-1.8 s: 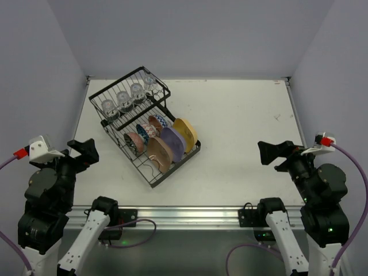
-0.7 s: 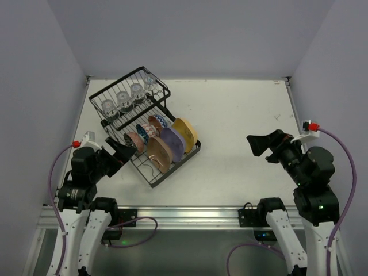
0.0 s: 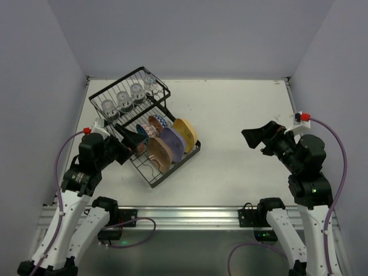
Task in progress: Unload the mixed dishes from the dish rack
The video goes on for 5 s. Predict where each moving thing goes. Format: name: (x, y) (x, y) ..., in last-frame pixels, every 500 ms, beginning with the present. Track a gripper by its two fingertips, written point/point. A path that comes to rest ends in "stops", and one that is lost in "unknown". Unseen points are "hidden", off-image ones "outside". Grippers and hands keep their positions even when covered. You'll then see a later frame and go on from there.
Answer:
brown square plate: (160, 154) (160, 154) (160, 154) (160, 154) (160, 154) (160, 154) (162, 150) (175, 137) (189, 126) (206, 138) (208, 146)
robot's left gripper: (136, 149)/(146, 137) (160, 161)/(176, 151) (156, 155)/(168, 144) (162, 152)/(168, 145) (166, 145)/(167, 145) (165, 146)/(165, 146) (166, 143)/(166, 143) (166, 141)/(166, 141) (206, 139)/(206, 139) (209, 163)/(209, 163) (210, 171)/(210, 171)
robot's right gripper: (244, 130)/(260, 134) (245, 129)/(262, 134) (247, 130)/(263, 134) (247, 131)/(264, 134) (245, 131)/(262, 134) (245, 132)/(261, 134) (243, 131)/(260, 134) (242, 131)/(258, 134) (240, 123)/(257, 124) (236, 122)/(253, 123) (222, 141)/(231, 140)

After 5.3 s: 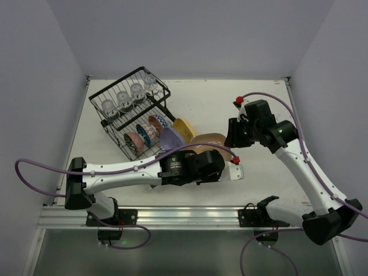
brown square plate: (209, 148) (217, 139) (226, 130) (233, 123) (235, 126) stops
purple square plate: (173, 144) (173, 144) (173, 144) (173, 144) (173, 144) (173, 144) (172, 145) (172, 146) (171, 147) (169, 141) (176, 131)
robot's left gripper: (210, 170)/(210, 171) (204, 156)/(207, 166) (167, 126)/(188, 139) (155, 130)/(179, 130) (153, 134)/(175, 130) (160, 139)/(179, 131) (169, 136)/(179, 130) (179, 132)/(179, 132) (174, 135)/(174, 135) (175, 130)/(175, 130) (184, 127)/(184, 127)
robot's right gripper: (225, 144)/(232, 143) (226, 140)/(226, 140) (246, 129)/(246, 129) (246, 135)/(246, 136) (244, 137)/(245, 144) (252, 116)/(260, 135) (241, 130)/(256, 136) (238, 136)/(254, 139) (241, 136)/(257, 140) (240, 136)/(256, 140) (239, 131)/(256, 133)

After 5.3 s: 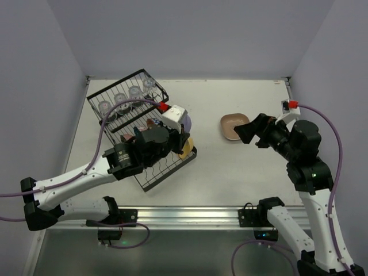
purple square plate: (181, 126) (187, 144) (192, 153) (191, 147) (207, 137) (230, 122) (235, 122) (234, 127) stops
robot's left gripper: (189, 134)/(189, 134) (190, 165)/(190, 165) (193, 175)/(193, 175) (194, 169)/(194, 169) (187, 144)/(194, 167) (158, 128)/(177, 145) (158, 136)/(176, 153) (160, 140)/(177, 157) (164, 141)/(185, 149) (170, 135)/(190, 128) (182, 133)/(192, 129)
robot's right gripper: (236, 127)/(253, 129) (216, 143)/(232, 141) (205, 151)/(217, 149) (206, 151)/(208, 151) (214, 142)/(214, 142) (250, 123)/(250, 123) (250, 123)/(250, 123) (245, 123)/(253, 123) (245, 109)/(265, 115) (227, 126)/(240, 133) (227, 129)/(238, 132)

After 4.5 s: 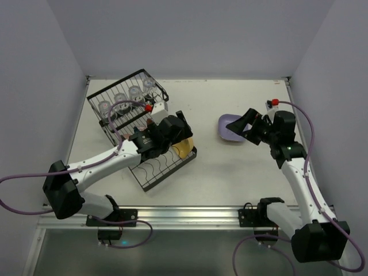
yellow square plate: (182, 141) (182, 141) (182, 140) (184, 137) (192, 129) (200, 129) (199, 146) (199, 149) (212, 140) (228, 130) (232, 124)
robot's left gripper: (170, 136)/(189, 128) (182, 133)/(191, 129) (186, 131)/(187, 131) (188, 131)/(188, 131) (196, 123)/(196, 123) (217, 138)/(217, 138) (199, 167)/(199, 167) (199, 169)/(199, 169) (199, 151)/(202, 174) (167, 141)/(181, 159) (152, 145)/(171, 160)
robot's right gripper: (227, 126)/(240, 133) (227, 129)/(238, 132) (227, 130)/(238, 133) (228, 131)/(239, 132) (229, 131)/(240, 131) (248, 117)/(263, 120) (215, 134)/(233, 134) (209, 148)/(221, 147) (215, 144)/(215, 144) (244, 130)/(244, 130) (244, 125)/(245, 125)

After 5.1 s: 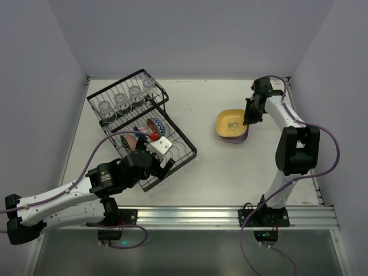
robot's left gripper: (152, 147)/(170, 162) (152, 149)/(170, 163) (150, 144)/(170, 153) (143, 136)/(166, 140) (125, 141)/(149, 142) (121, 141)/(146, 138) (132, 148)/(154, 142) (129, 148)/(148, 141) (132, 148)/(150, 141) (130, 151)/(146, 144) (128, 150)/(141, 144)
robot's right gripper: (245, 124)/(245, 124) (237, 124)/(255, 129) (254, 116)/(274, 124) (253, 125)/(272, 131) (245, 132)/(262, 134) (239, 131)/(255, 132) (234, 133)/(249, 132) (231, 136)/(243, 133) (230, 137)/(242, 133) (229, 137)/(241, 134) (227, 139)/(238, 135)

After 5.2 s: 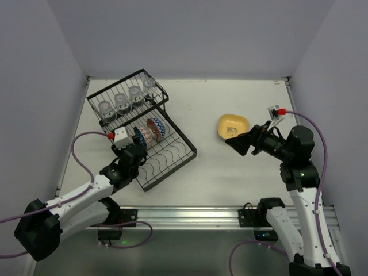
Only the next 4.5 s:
pink bowl with dark floral interior: (130, 145) (130, 145) (130, 145) (131, 144) (132, 143) (131, 139) (131, 141) (137, 144) (144, 147) (181, 156)
robot's left gripper: (128, 148)/(140, 143) (132, 146)/(138, 143) (134, 144)/(138, 142) (134, 143)/(138, 142) (136, 143)/(138, 142) (136, 137)/(136, 137) (136, 139)/(136, 139) (142, 144)/(142, 144) (146, 144)/(146, 144) (190, 160)/(190, 160)
robot's right gripper: (227, 139)/(238, 135) (226, 141)/(237, 136) (225, 141)/(236, 137) (225, 141)/(237, 136) (225, 141)/(236, 136) (225, 141)/(236, 136) (225, 141)/(236, 136) (225, 141)/(236, 136) (224, 138)/(236, 135) (219, 137)/(233, 136)

